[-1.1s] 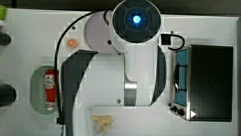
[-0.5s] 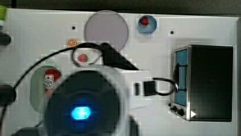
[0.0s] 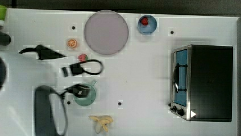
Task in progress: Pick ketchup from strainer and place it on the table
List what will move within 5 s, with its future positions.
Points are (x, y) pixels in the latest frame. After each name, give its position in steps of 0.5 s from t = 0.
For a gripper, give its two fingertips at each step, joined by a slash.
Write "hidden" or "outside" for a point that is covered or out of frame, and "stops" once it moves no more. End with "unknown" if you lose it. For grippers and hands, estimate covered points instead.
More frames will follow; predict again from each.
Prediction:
red ketchup bottle: hidden hidden (52, 89) (52, 89) (53, 89) (52, 88) (52, 87) (47, 83) (39, 76) hidden hidden
gripper: (82, 88)/(59, 77) (49, 94)/(26, 90) (42, 93)/(21, 92) (52, 94)/(33, 94) (55, 95)/(38, 94) (57, 91)/(45, 90) (55, 91)/(44, 90) (48, 89)/(35, 87) (49, 77)/(34, 75) (96, 62)/(82, 59) (151, 66)/(138, 59)

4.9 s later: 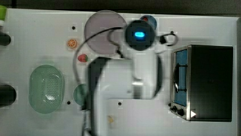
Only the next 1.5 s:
gripper: (142, 63)/(129, 57) (155, 76)/(143, 70) (140, 84)/(129, 79) (136, 83)/(121, 78)

